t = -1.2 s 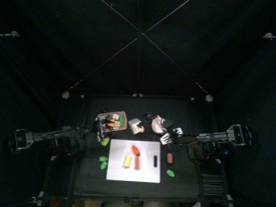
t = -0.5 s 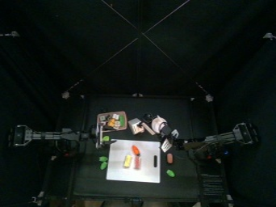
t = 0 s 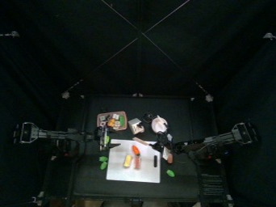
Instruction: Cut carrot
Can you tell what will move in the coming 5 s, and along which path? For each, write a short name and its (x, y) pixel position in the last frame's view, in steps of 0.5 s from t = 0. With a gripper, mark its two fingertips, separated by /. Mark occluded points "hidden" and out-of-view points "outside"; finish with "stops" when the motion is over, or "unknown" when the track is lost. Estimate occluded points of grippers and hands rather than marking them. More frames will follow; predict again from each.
toy knife: (144, 143) (142, 142) (139, 140) (137, 140) stops
robot's left gripper: (120, 135)/(120, 146) (126, 138)/(124, 149) (126, 135)/(125, 145) (124, 134)/(122, 144) (126, 134)/(125, 145) (126, 136)/(126, 142) (127, 138)/(126, 142) stops
robot's right gripper: (153, 150)/(154, 146) (148, 145)/(149, 142) (146, 145)/(146, 142) (146, 145)/(147, 142) (144, 145)/(144, 142) (143, 145)/(144, 142) (143, 144)/(144, 141) (144, 142)/(145, 139) stops

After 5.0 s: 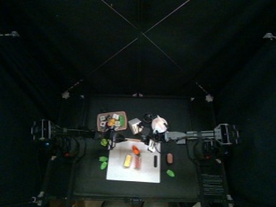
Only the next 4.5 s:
toy knife: (136, 140) (137, 143) (137, 145) (138, 146) (138, 147) (138, 148) stops
robot's left gripper: (127, 140)/(126, 145) (126, 143)/(125, 147) (128, 148)/(127, 152) (127, 150)/(127, 154) (127, 152)/(126, 156) stops
robot's right gripper: (146, 142)/(147, 139) (147, 140)/(147, 137) (147, 142)/(147, 140) (147, 144)/(147, 142) (147, 145)/(147, 143) stops

